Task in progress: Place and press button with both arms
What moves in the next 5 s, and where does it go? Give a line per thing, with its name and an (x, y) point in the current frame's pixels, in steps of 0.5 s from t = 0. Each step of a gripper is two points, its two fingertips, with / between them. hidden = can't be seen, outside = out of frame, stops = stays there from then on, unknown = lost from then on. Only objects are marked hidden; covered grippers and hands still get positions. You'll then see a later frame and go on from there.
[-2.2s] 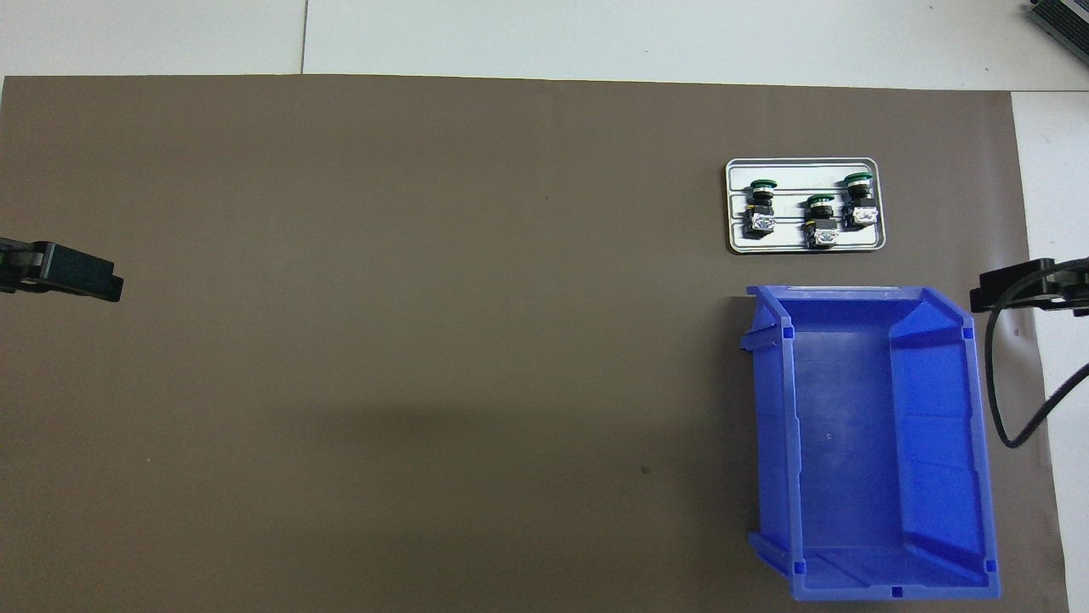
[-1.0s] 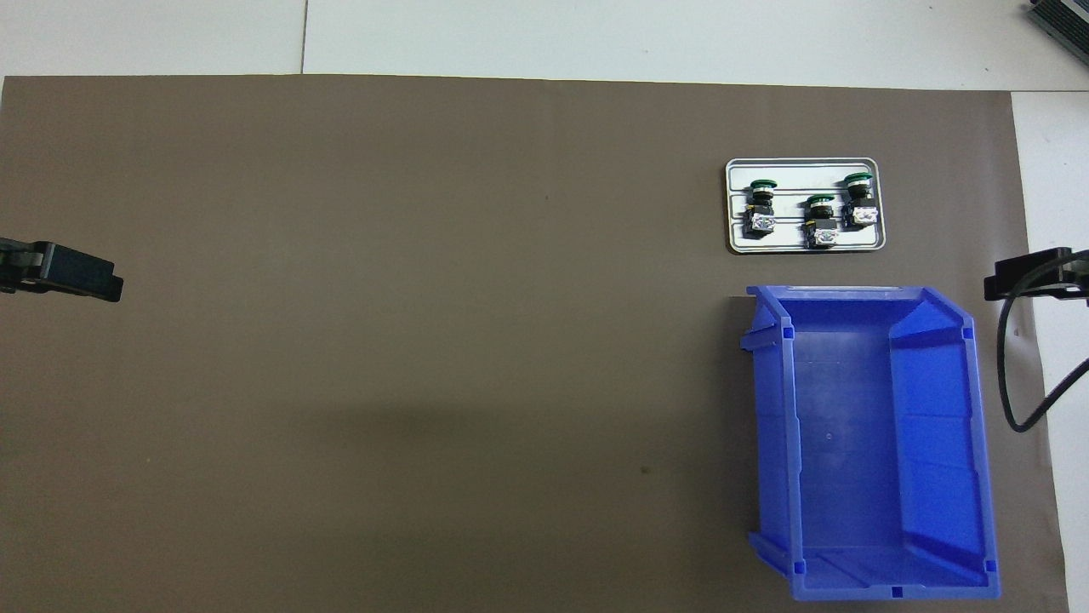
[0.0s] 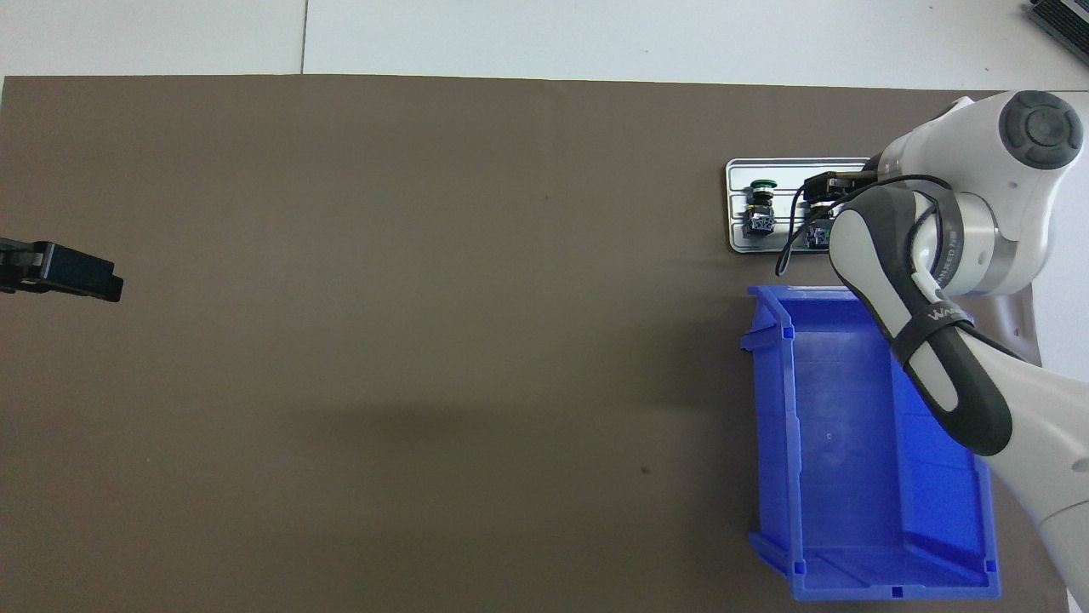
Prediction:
green push button: (822, 221) hidden hidden hidden hidden (830, 171) (709, 216) (589, 261) (493, 301) (498, 314) (502, 327)
robot's right gripper: (873, 200)/(811, 198) (847, 212)/(789, 211) (841, 222)/(788, 221) (827, 229)/(799, 228) (851, 201)/(824, 198) (843, 156)/(819, 139) (679, 179)/(665, 151) (525, 261)/(520, 230) (488, 329)/(486, 301) (499, 347)/(496, 320) (501, 362)/(495, 305)

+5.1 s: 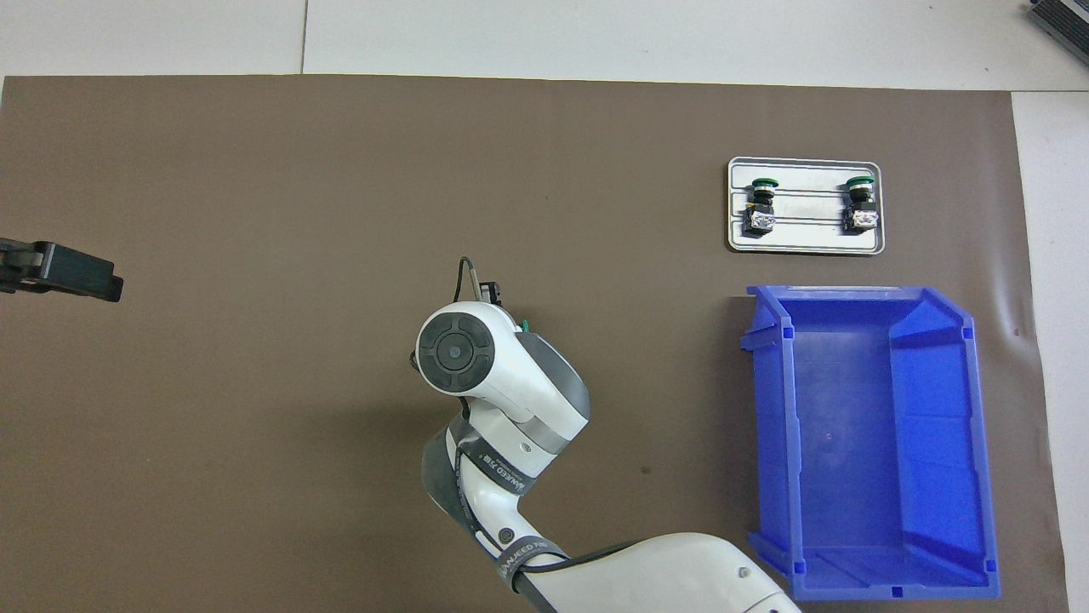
robot's left gripper: (111, 290)/(11, 283) (122, 272)/(22, 259) (178, 285)/(92, 242) (245, 305)/(190, 236) (331, 338)/(305, 258) (413, 348)/(404, 275) (475, 349)/(469, 283) (531, 352)/(519, 293) (534, 356)/(522, 301) (537, 358)/(526, 306) (532, 356)/(523, 312)
robot's right gripper: (502, 356)/(494, 296) (622, 285)/(598, 217) (793, 236)/(741, 176) (980, 245)/(900, 207) outside/(1027, 263) outside/(1011, 275) outside/(1002, 270) (1076, 290)/(978, 274) (1072, 291)/(976, 275) (1079, 292)/(982, 275) (1081, 292)/(985, 275)

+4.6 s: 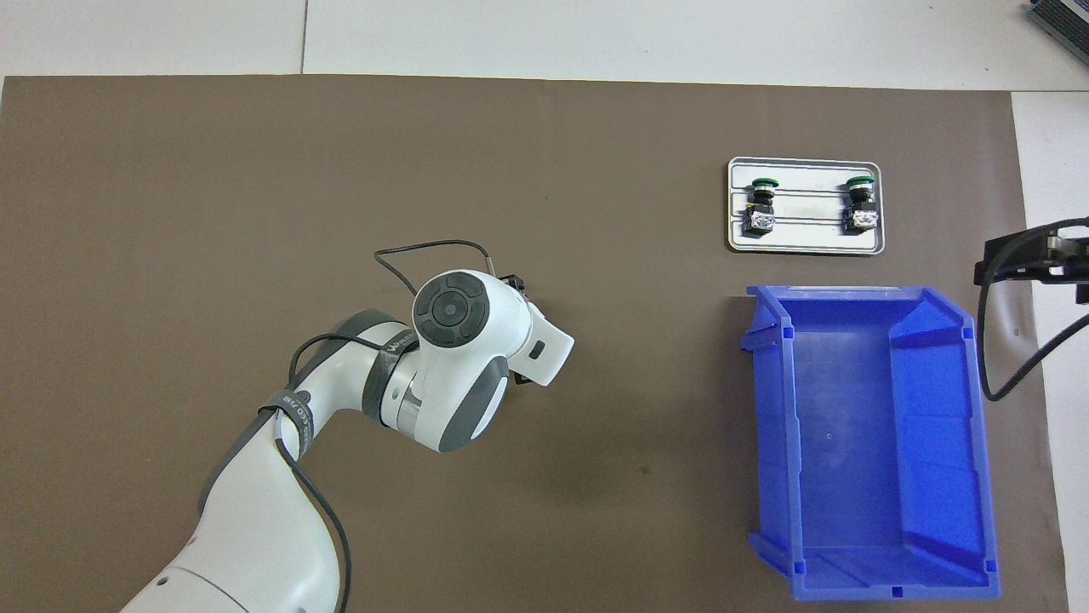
green push button: hidden hidden hidden hidden hidden (467, 278) (455, 281) (441, 291) (423, 311) (412, 331) (406, 332)
robot's left gripper: (537, 357)/(525, 307) (531, 355)/(522, 314) (524, 340)/(518, 315) (504, 315)/(495, 289) (482, 303)/(472, 279) (480, 287)/(467, 264) (469, 286)/(457, 263) (452, 288)/(440, 264) (430, 322)/(419, 297) (424, 335)/(414, 310) (419, 337)/(409, 313)

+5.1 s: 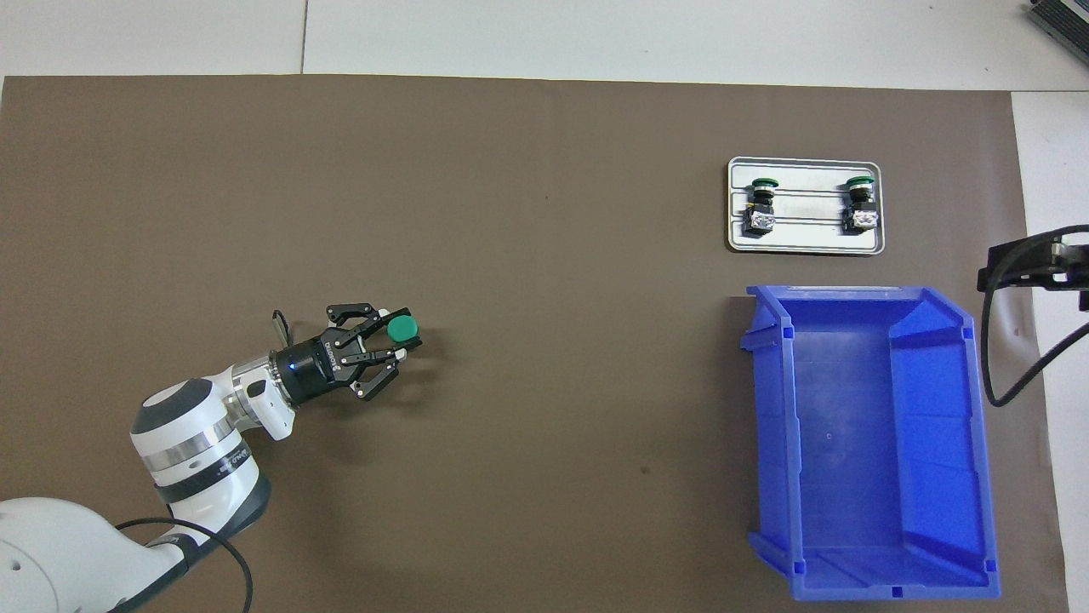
robot's left gripper: (416, 336)/(406, 312) (411, 349)/(391, 299) (388, 348)/(372, 297) (328, 334)/(310, 281) (297, 306)/(264, 259) (314, 295)/(272, 251) (278, 297)/(246, 244) (235, 290)/(194, 240) (284, 311)/(279, 308) (369, 335)/(368, 335) (394, 327)/(393, 327)

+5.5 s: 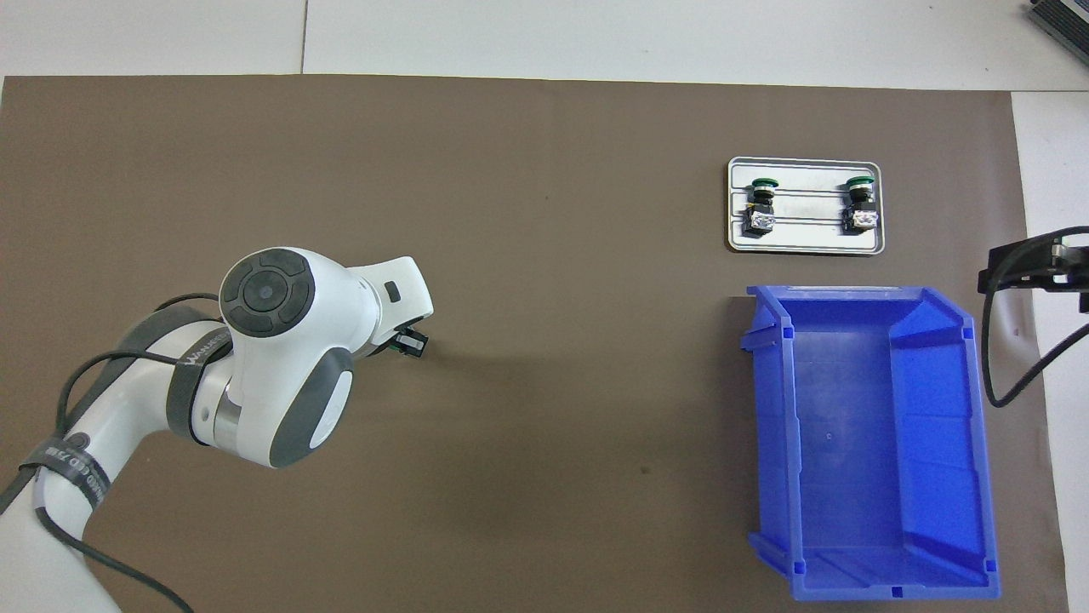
robot's left gripper: (395, 335)/(394, 334) (396, 333)/(396, 333) (392, 334)/(391, 334) (325, 326)/(321, 325) (228, 301)/(169, 290) (147, 268)/(56, 254) (118, 270)/(21, 254) (111, 282)/(15, 269) stops
robot's right gripper: (1083, 301)/(988, 283) (1084, 301)/(988, 283) (1084, 301)/(988, 283) (1084, 301)/(988, 283) (1065, 297)/(970, 282) (882, 279)/(794, 270) (619, 279)/(542, 269) (478, 305)/(404, 310) (448, 331)/(385, 349) (432, 337)/(370, 357) (430, 329)/(371, 352)

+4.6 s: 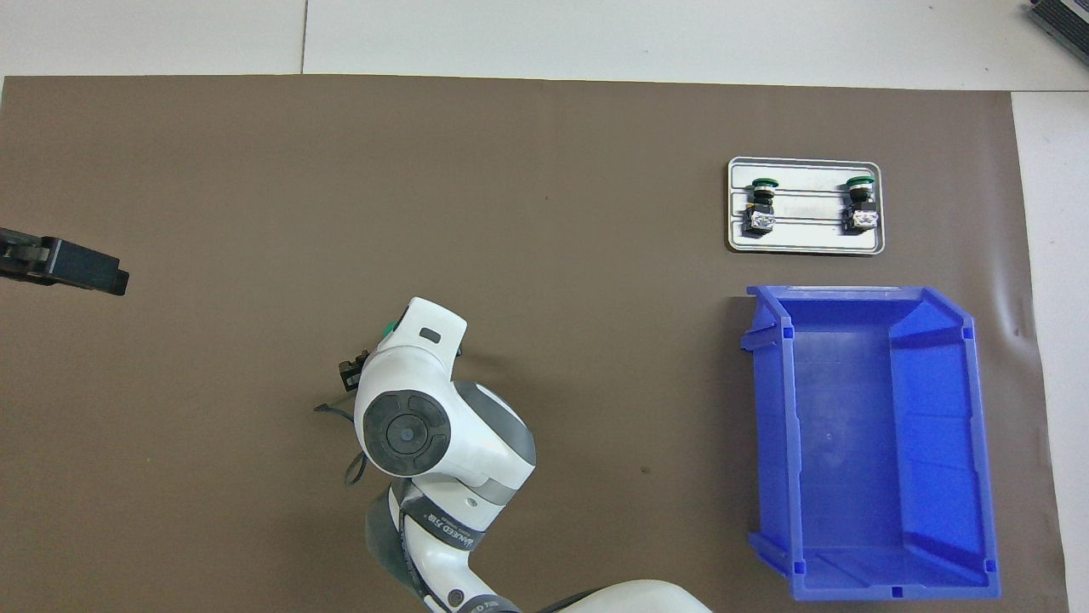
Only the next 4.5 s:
green push button: (402, 337) (402, 337) (402, 337) hidden hidden hidden (465, 238) (683, 212) (860, 254) (913, 318)
robot's right gripper: (432, 337)/(370, 357) (430, 329)/(370, 352) (427, 330)/(369, 353) (421, 335)/(372, 355) (410, 343)/(387, 353) (407, 337)/(385, 346) (492, 246)/(463, 250) (697, 218)/(667, 222) (878, 269)/(850, 275) (924, 337)/(898, 341)

